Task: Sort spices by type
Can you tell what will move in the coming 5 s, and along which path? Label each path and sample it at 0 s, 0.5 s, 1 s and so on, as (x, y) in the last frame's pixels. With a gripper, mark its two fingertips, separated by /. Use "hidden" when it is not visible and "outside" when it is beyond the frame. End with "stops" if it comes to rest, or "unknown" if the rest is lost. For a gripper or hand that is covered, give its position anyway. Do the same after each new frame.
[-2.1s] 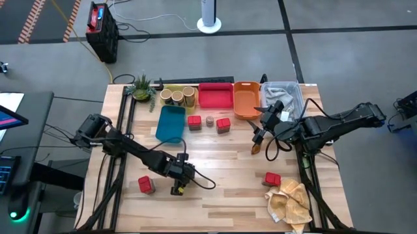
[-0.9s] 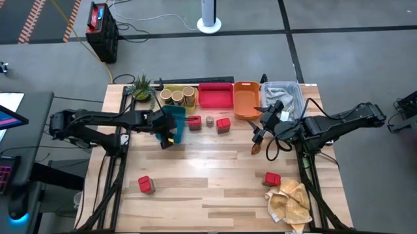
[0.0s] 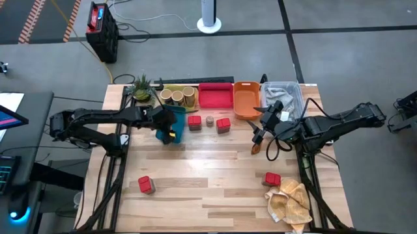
small spice shaker with silver cap: (210, 121) (210, 121) hidden hidden hidden (204, 116) hidden hidden hidden (173, 122) (173, 122)
robot's left gripper: (173, 122)/(176, 131) (190, 109)/(193, 119) (210, 112)/(211, 122) (213, 114)/(214, 124) (211, 120)/(211, 128) (211, 117)/(211, 124) (188, 116)/(189, 123) (172, 115)/(175, 121) (172, 116)/(176, 125) (174, 135)/(173, 146) (157, 180)/(150, 192)

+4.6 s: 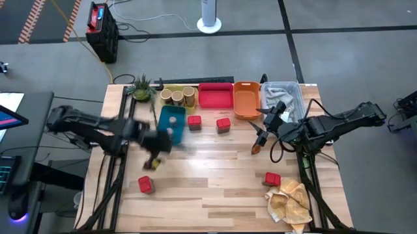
square spice jar with red lid: (147, 185) (147, 185) (147, 185) (147, 185) (148, 184) (154, 179) hidden hidden (212, 89) (206, 94) (203, 96)
robot's left gripper: (169, 150)/(165, 161) (155, 182)/(148, 194) (148, 178)/(138, 189) (152, 180)/(137, 190) (152, 181)/(141, 187) (165, 174)/(158, 180) (196, 151)/(191, 159) (203, 102)/(204, 110) (206, 89)/(209, 95) (201, 94)/(206, 100) (205, 90)/(211, 99)

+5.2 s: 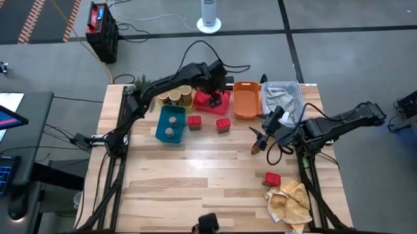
square spice jar with red lid: (223, 125) (223, 125) (223, 125) (223, 125) (225, 124) hidden hidden hidden hidden hidden (210, 95)
robot's left gripper: (213, 88)/(217, 98) (221, 115)/(221, 125) (222, 114)/(224, 126) (222, 119)/(223, 130) (223, 114)/(225, 122) (213, 93)/(217, 100) (208, 90)/(214, 95) (205, 91)/(212, 97) (207, 87)/(212, 98) (202, 118)/(202, 130) (194, 114)/(195, 125)

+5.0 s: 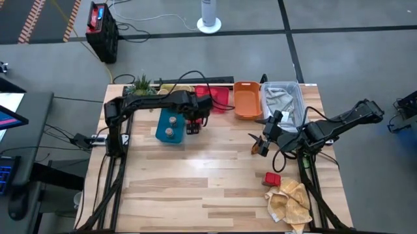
square spice jar with red lid: (194, 123) (206, 119) (218, 115) (220, 98) (219, 91) (219, 91) (219, 92) (220, 94) (222, 97) stops
robot's left gripper: (194, 114)/(195, 125) (194, 119)/(195, 128) (212, 114)/(214, 121) (215, 94)/(220, 100) (214, 91)/(220, 95) (212, 87)/(218, 92) (212, 90)/(219, 94) (211, 89)/(219, 93) (215, 93)/(222, 101) (214, 117)/(216, 130) (199, 132)/(200, 146)
robot's right gripper: (248, 134)/(254, 121) (248, 133)/(254, 121) (248, 131)/(254, 119) (248, 131)/(254, 119) (248, 131)/(254, 119) (248, 131)/(254, 119) (248, 131)/(254, 119) (248, 132)/(254, 119) (248, 132)/(254, 119) (244, 142)/(249, 130) (261, 174)/(264, 161)

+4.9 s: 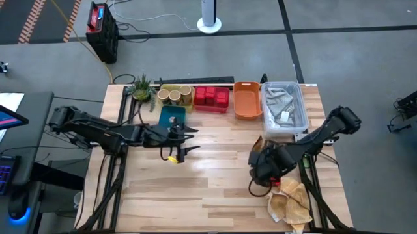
robot's left gripper: (199, 131)/(201, 145) (199, 132)/(200, 146) (199, 131)/(200, 145) (199, 131)/(200, 145) (191, 123)/(194, 137) (186, 120)/(188, 135) stops
robot's right gripper: (258, 170)/(261, 157) (268, 186)/(272, 172) (269, 185)/(273, 168) (268, 186)/(273, 170) (267, 181)/(269, 172) (236, 166)/(238, 156) (210, 121)/(211, 112) (212, 105)/(213, 97) (205, 103)/(207, 94) (213, 104)/(214, 95) (213, 106)/(214, 96)

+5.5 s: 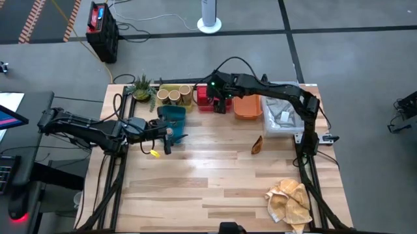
brown spice packet: (257, 146) (257, 146) (257, 146) (257, 146) (257, 146) (257, 146) hidden hidden hidden hidden (244, 99)
robot's left gripper: (185, 119)/(188, 134) (185, 120)/(188, 134) (185, 120)/(188, 134) (185, 120)/(188, 134) (185, 121)/(188, 135) (183, 124)/(185, 139) (181, 128)/(182, 143) stops
robot's right gripper: (214, 101)/(216, 90) (215, 103)/(217, 93) (215, 97)/(218, 87) (217, 96)/(221, 87) (214, 93)/(219, 84) (231, 128)/(233, 117) (250, 144)/(248, 132) (256, 149)/(254, 137) (250, 141)/(250, 141) (241, 104)/(241, 103) (245, 94)/(245, 94)

